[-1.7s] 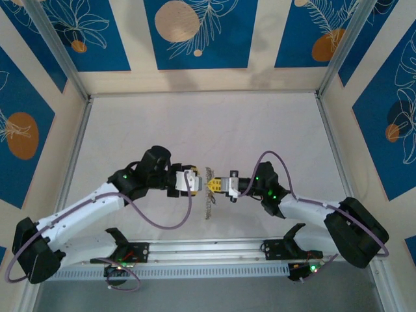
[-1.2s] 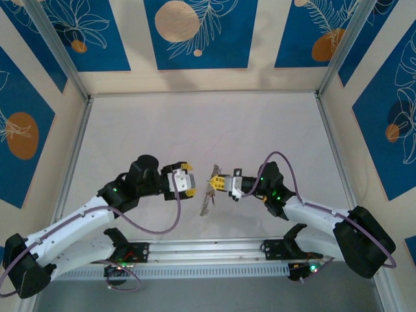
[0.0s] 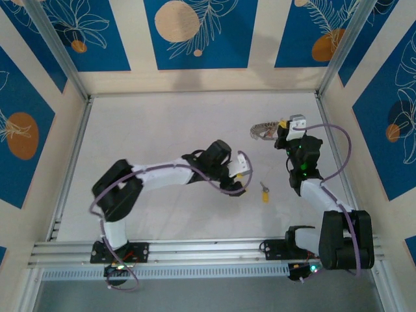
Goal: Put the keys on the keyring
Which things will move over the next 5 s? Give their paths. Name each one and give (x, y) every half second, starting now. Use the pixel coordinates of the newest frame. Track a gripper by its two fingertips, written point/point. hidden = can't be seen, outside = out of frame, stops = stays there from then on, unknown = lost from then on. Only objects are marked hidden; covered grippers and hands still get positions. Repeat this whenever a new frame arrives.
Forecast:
large metal keyring: (268, 131) (275, 131) (276, 132) (278, 134) (280, 134) (280, 133) (280, 133) (280, 133) (277, 135) (266, 141) (232, 161)
key with yellow tag: (265, 193) (265, 193) (265, 193) (265, 193) (266, 194) (266, 194) (266, 194) (267, 195) (258, 187) (239, 174) (206, 164)
robot's left gripper: (242, 177)/(245, 190) (254, 187)/(256, 199) (260, 190)/(261, 200) (263, 190)/(264, 197) (263, 192)/(264, 194) (263, 193)/(263, 193) (263, 193)/(264, 196) (265, 193)/(265, 194) (264, 194)/(264, 194) (237, 171)/(237, 171) (193, 155)/(193, 155)
robot's right gripper: (282, 122)/(282, 122) (291, 120)/(291, 120) (294, 122)/(294, 122) (294, 123)/(295, 123) (294, 123)/(295, 123) (294, 123)/(295, 123) (294, 123)/(295, 123) (295, 123)/(296, 123) (295, 123)/(295, 123) (275, 126)/(275, 126) (235, 146)/(235, 146)

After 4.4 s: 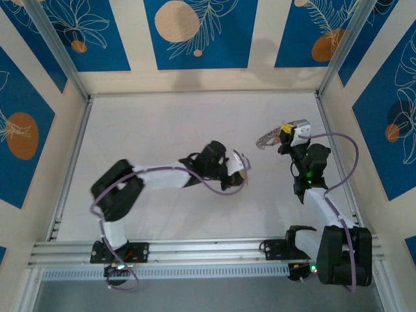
large metal keyring: (272, 136) (239, 157) (217, 171) (213, 177) (209, 182) (207, 186) (207, 188) (209, 185) stops
key with yellow tag: (245, 176) (213, 166) (194, 163) (197, 168) (200, 173) (202, 176) (202, 177) hidden (203, 179) stops
robot's left gripper: (247, 179)/(247, 179) (201, 155)/(201, 155) (190, 163)/(190, 163) (202, 168)/(202, 168) (202, 172)/(202, 172) (202, 175)/(202, 175) (202, 176)/(202, 176) (202, 176)/(202, 176) (203, 172)/(203, 178) (205, 168)/(206, 176) (205, 171)/(206, 176)
robot's right gripper: (284, 125)/(284, 125) (246, 137)/(246, 137) (212, 171)/(212, 171) (207, 177)/(207, 176) stops

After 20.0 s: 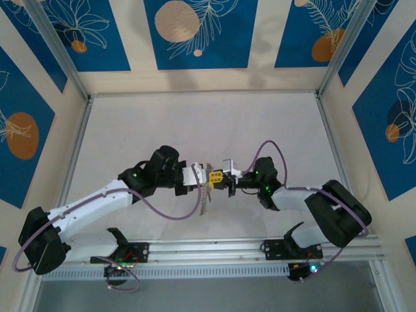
robot's left gripper: (203, 177)/(203, 180) (202, 176)/(202, 176) (199, 178)/(199, 178) (200, 179)/(200, 179) (197, 178)/(197, 184) (199, 179)/(201, 186) (198, 178)/(202, 188) (204, 177)/(208, 186) (206, 181)/(206, 182) (200, 183)/(201, 184) (198, 183)/(198, 184)

